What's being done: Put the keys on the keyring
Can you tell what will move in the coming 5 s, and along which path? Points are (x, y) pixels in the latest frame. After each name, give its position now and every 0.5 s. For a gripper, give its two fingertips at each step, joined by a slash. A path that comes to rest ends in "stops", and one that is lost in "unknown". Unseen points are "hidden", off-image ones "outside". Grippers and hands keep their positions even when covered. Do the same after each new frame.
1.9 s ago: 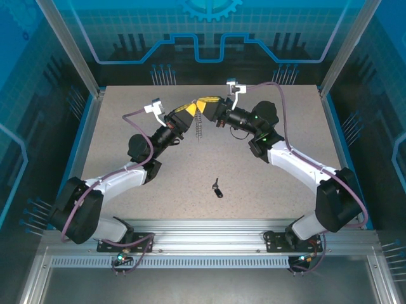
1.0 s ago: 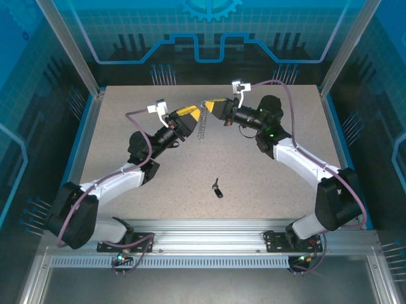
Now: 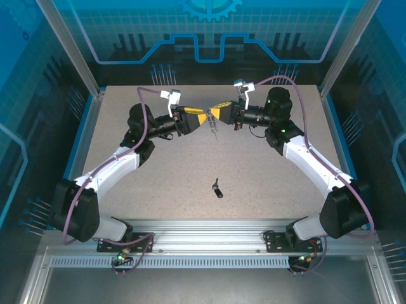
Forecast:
metal keyring holder with small rings: (213, 124) (210, 129) (207, 133) (207, 132) (209, 131) (211, 129) (206, 136) (200, 143) (195, 149) stops
robot's left gripper: (202, 112)/(206, 116) (203, 108)/(206, 112) (206, 110)/(208, 112) (208, 111)/(209, 113) (210, 112)/(210, 113) (209, 114)/(209, 114) (202, 127)/(202, 128) (194, 138)/(194, 138) (190, 137)/(190, 137) stops
robot's right gripper: (212, 111)/(212, 110) (212, 112)/(212, 111) (212, 112)/(212, 111) (212, 111)/(212, 111) (212, 111)/(212, 111) (217, 113)/(221, 110) (222, 150)/(232, 150) (222, 187)/(233, 183) (215, 193)/(225, 188) (220, 184)/(222, 183) (219, 174)/(230, 172)

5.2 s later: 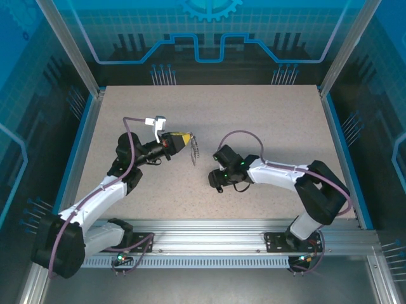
robot's right gripper: (213, 181)/(224, 178) (211, 182)/(220, 180) (221, 173)/(222, 173) (224, 166)/(234, 165) (221, 177)/(232, 177) (222, 181)/(229, 182) (222, 182)/(228, 183) (217, 178)/(222, 179) (214, 172)/(218, 173) (216, 175)/(221, 176) (214, 178)/(219, 179)

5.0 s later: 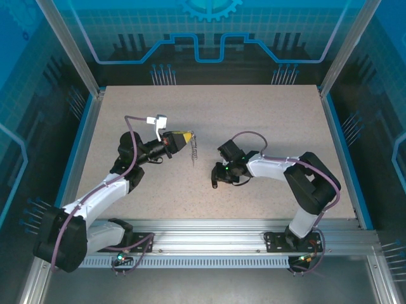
key with black tag: (214, 179) (211, 180) (215, 174) (218, 169) hidden (215, 174) (212, 176) stops
robot's right gripper: (214, 178)/(219, 179) (215, 178)/(216, 178) (215, 171)/(215, 171) (220, 165)/(221, 165) (226, 155)/(227, 155) (217, 163)/(218, 163) (211, 171)/(211, 170) (207, 170)/(213, 169) (208, 170)/(214, 170) (207, 172)/(212, 172) (207, 172)/(210, 172)

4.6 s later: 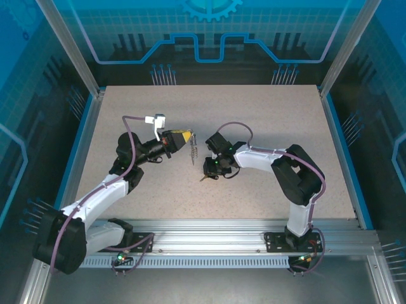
metal keyring holder with small rings: (193, 148) (193, 148) (193, 148) (193, 148) (198, 145) (210, 146) (213, 147) stops
key with black tag: (210, 177) (209, 176) (209, 176) (215, 157) (225, 140) (226, 137) (223, 137) (220, 138) stops
robot's left gripper: (189, 133)/(190, 133) (189, 133)/(190, 133) (189, 133)/(189, 133) (189, 133)/(190, 133) (196, 132)/(196, 132) (211, 132)/(211, 132) (213, 134)/(213, 134) (214, 135)/(214, 136) stops
robot's right gripper: (207, 172)/(212, 172) (207, 172)/(209, 172) (207, 172)/(208, 172) (218, 153)/(219, 153) (230, 133)/(231, 132) (228, 129)/(229, 129) (222, 133)/(223, 132) stops

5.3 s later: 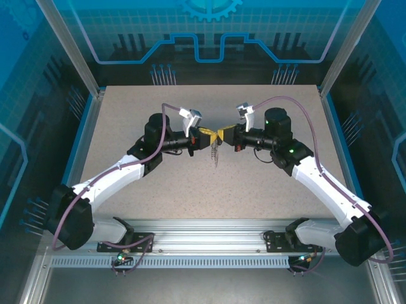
metal keyring holder with small rings: (215, 149) (216, 149) (216, 148) (216, 147) (215, 143) (214, 140) (216, 138) (214, 137) (212, 138) (209, 138) (208, 139)
key with black tag: (219, 139) (218, 138) (218, 137) (218, 136) (218, 133) (218, 131) (219, 131) (219, 130) (217, 131) (215, 132) (214, 133)
robot's left gripper: (216, 136)/(216, 136) (216, 137)/(217, 137) (215, 133)/(215, 134) (214, 133)/(214, 133) (212, 130)/(212, 131) (213, 124)/(213, 125) stops
robot's right gripper: (219, 132)/(220, 132) (218, 131)/(218, 131) (221, 131)/(222, 131) (221, 134)/(221, 133) (217, 135)/(217, 135) (230, 141)/(235, 139) (226, 124)/(230, 124) (227, 119)/(231, 118) (218, 123)/(221, 122) (216, 124)/(217, 123) (216, 123)/(217, 123)

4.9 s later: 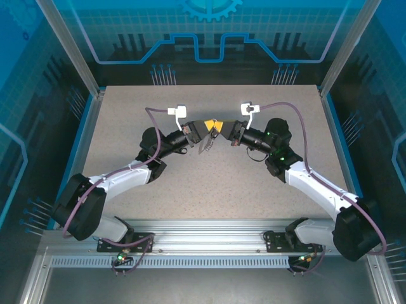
metal keyring holder with small rings: (207, 139) (209, 139) (214, 136) (210, 139) (210, 138) (210, 138) (211, 138) (210, 140) (215, 141) stops
robot's left gripper: (213, 122)/(213, 122) (210, 120)/(211, 121) (199, 115)/(201, 116) (206, 117)/(208, 119) (209, 118)/(210, 120) (211, 120)/(212, 121) stops
robot's right gripper: (216, 123)/(217, 123) (215, 122)/(215, 122) (219, 121)/(219, 121) (217, 123)/(217, 123) (216, 125)/(216, 125) (216, 124)/(216, 124) (216, 124)/(216, 124) (216, 124)/(216, 123) (218, 123)/(219, 123) (233, 131)/(236, 129) (225, 134)/(230, 133)

